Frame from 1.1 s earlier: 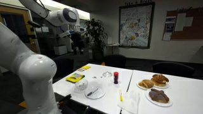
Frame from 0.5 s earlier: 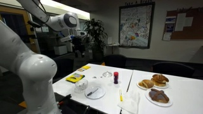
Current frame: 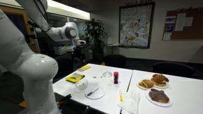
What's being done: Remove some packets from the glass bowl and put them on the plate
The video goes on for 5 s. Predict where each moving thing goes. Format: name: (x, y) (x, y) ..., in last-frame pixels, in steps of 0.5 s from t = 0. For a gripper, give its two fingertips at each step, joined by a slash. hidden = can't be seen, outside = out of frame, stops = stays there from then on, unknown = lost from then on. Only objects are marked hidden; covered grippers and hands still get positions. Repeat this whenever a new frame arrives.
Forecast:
gripper: (84, 64)/(77, 63) (82, 73)/(75, 71) (82, 81)/(75, 79) (83, 80)/(76, 79) (85, 78)/(79, 78) (87, 80)/(80, 80) (87, 81)/(81, 81) (86, 80)/(79, 80) (84, 81)/(77, 81) (83, 83)/(78, 83) (83, 85)/(77, 85)

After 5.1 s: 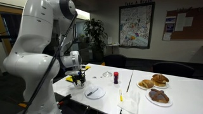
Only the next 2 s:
small white packet: (79, 85) (80, 85) (79, 82) (83, 79) (92, 79)
gripper: (83, 86)/(77, 85) (81, 85)/(79, 85) (80, 83)/(80, 83) (85, 79)/(85, 79) (96, 81)/(95, 81)

